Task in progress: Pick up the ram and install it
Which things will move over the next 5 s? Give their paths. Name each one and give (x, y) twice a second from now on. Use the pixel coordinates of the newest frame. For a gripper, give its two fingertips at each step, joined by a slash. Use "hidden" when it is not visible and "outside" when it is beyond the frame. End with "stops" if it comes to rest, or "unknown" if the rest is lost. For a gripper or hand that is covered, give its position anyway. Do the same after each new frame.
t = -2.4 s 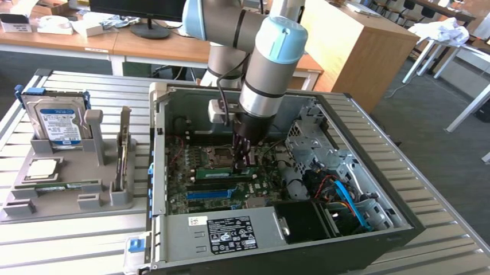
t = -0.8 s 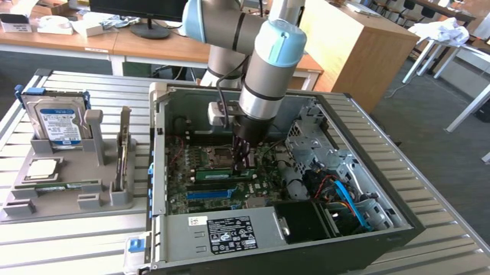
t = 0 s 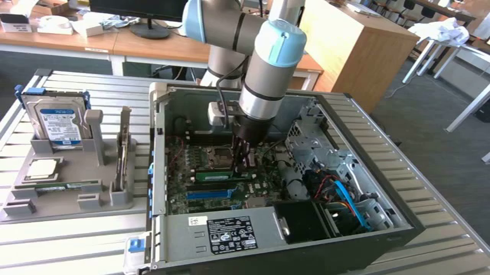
gripper: (235, 173)/(235, 176) (234, 172)/(236, 177) (235, 170)/(236, 175) (237, 165)/(238, 170) (238, 159)/(240, 164) (240, 153)/(242, 158) (242, 147)/(244, 152) (244, 141)/(246, 146) (245, 137)/(247, 142) (246, 133)/(248, 138) (247, 132)/(248, 137)

